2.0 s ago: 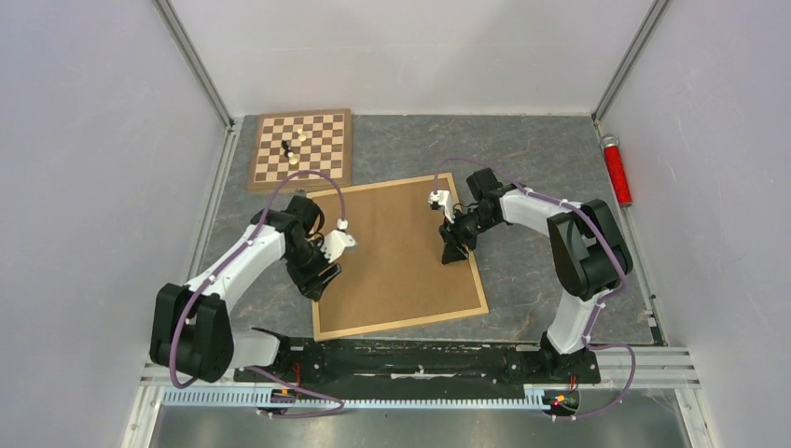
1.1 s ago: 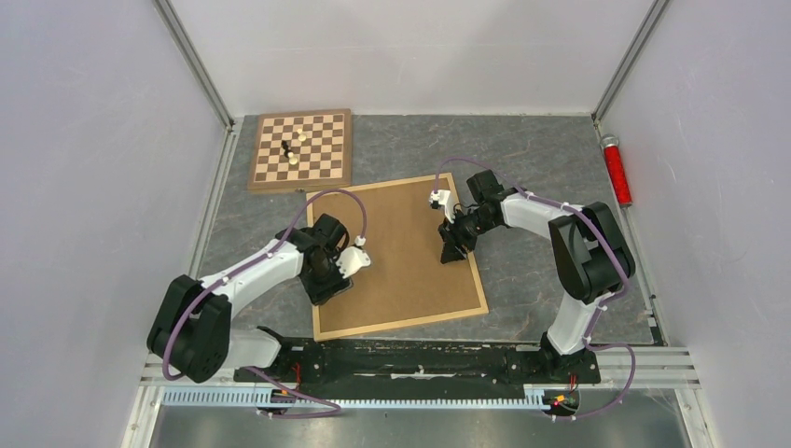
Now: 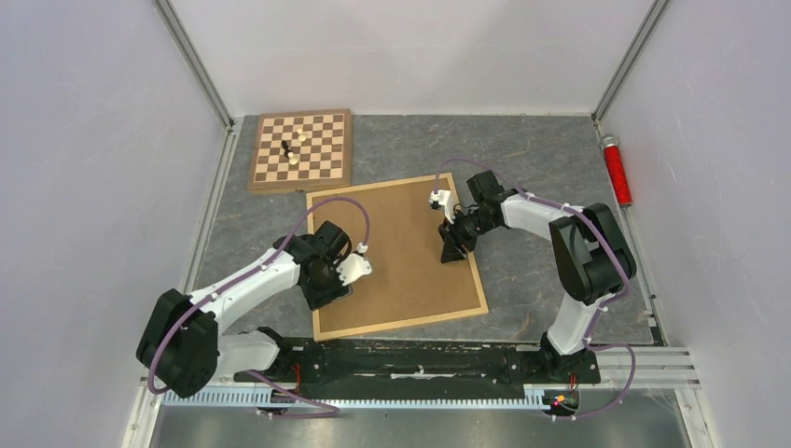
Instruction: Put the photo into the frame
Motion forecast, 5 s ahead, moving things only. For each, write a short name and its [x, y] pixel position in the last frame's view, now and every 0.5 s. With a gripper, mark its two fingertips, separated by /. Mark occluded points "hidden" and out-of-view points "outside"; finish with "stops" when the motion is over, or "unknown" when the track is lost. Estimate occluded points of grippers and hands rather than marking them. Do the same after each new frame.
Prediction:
robot's left gripper: [313, 287]/[320, 306] [313, 288]/[320, 306] [314, 289]/[321, 307] [315, 289]/[321, 307] [318, 288]/[324, 307] [324, 286]/[331, 304] [323, 279]/[331, 297] [316, 271]/[325, 288] [357, 225]/[370, 237] [389, 221]/[401, 229] [391, 226]/[402, 236]
robot's right gripper: [442, 261]/[445, 250] [442, 261]/[445, 250] [442, 260]/[445, 250] [442, 260]/[445, 251] [442, 260]/[445, 250] [442, 260]/[445, 250] [442, 260]/[445, 250] [441, 261]/[445, 250] [461, 240]/[470, 226] [459, 194]/[475, 185] [443, 191]/[458, 185]

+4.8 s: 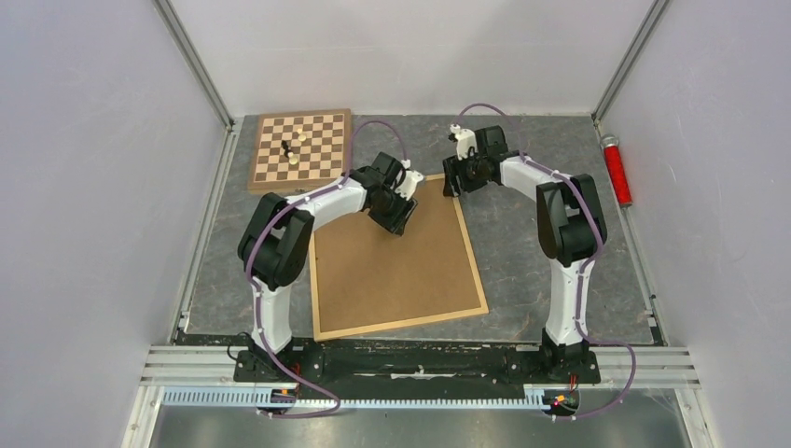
wooden picture frame with brown backing: [392, 255] [392, 255] [392, 255] [394, 256] [396, 258] [397, 260] [407, 258] [433, 249] [446, 242] [454, 237] [456, 235]
robot's left gripper: [390, 226]/[402, 235] [393, 227]/[404, 238] [399, 229]/[409, 241] [407, 251]/[415, 264] [419, 268]/[426, 282] [419, 277]/[423, 291] [412, 273]/[416, 287] [389, 240]/[397, 253] [377, 191]/[393, 205] [389, 170]/[407, 183] [399, 181]/[406, 186]
robot's right gripper: [445, 193]/[461, 186] [446, 191]/[455, 187] [449, 191]/[454, 187] [453, 217]/[464, 207] [466, 256]/[476, 243] [472, 278]/[480, 261] [475, 277]/[483, 265] [503, 238]/[505, 233] [528, 214]/[529, 211] [507, 206]/[512, 197] [500, 208]/[505, 200]

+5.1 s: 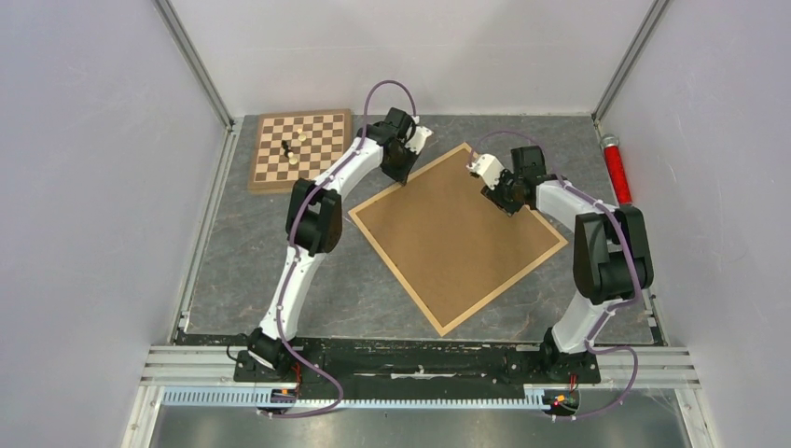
wooden picture frame with brown backing: [456, 235] [455, 245] [453, 260] stops
robot's left gripper: [402, 184]/[403, 184] [392, 199]/[392, 199] [381, 231]/[381, 231] [359, 248]/[370, 252] [347, 249]/[357, 255] [354, 247]/[364, 254] [355, 251]/[364, 259] [357, 253]/[366, 261] stops
robot's right gripper: [500, 207]/[506, 198] [501, 213]/[516, 199] [521, 223]/[544, 213] [518, 234]/[540, 224] [513, 240]/[533, 229] [504, 244]/[522, 230] stops

